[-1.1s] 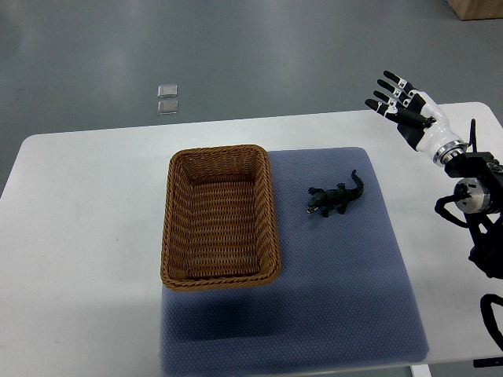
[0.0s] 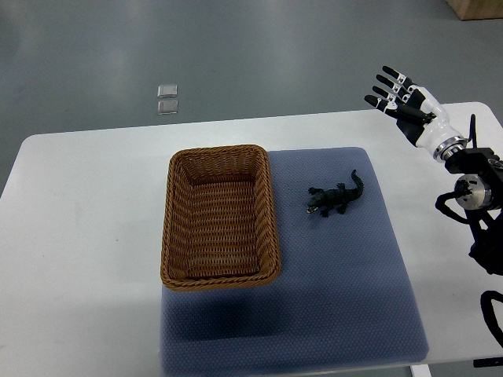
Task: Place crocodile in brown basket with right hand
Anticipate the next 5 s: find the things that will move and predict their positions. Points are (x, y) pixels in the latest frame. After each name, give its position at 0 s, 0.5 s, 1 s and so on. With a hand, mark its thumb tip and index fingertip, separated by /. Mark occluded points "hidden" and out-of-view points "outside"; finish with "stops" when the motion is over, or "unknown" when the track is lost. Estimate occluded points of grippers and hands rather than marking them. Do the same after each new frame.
white and black robot hand: (365, 97)/(383, 68) (363, 95)/(381, 62) (355, 96)/(370, 60) (354, 133)/(346, 99) (353, 170)/(322, 138) (353, 202)/(301, 173) (352, 212)/(299, 189) (363, 209)/(310, 190) (355, 209)/(307, 190) (355, 208)/(312, 193) (355, 200)/(315, 189)

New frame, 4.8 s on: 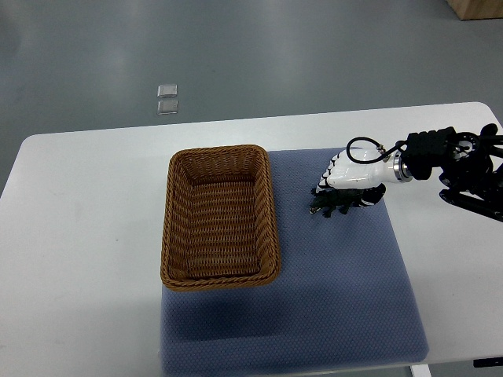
dark green toy crocodile: (339, 196) (337, 187) (296, 177) (247, 170) (215, 207) (218, 222) (221, 234) stops
white and black robot hand: (355, 204)/(315, 192) (355, 194)/(314, 183) (317, 182)/(272, 171) (270, 174)/(222, 164) (240, 210)/(189, 201) (257, 176)/(217, 142) (278, 144)/(252, 91) (316, 121)/(316, 73) (350, 108)/(365, 68) (360, 111)/(380, 77) (357, 120)/(380, 90)

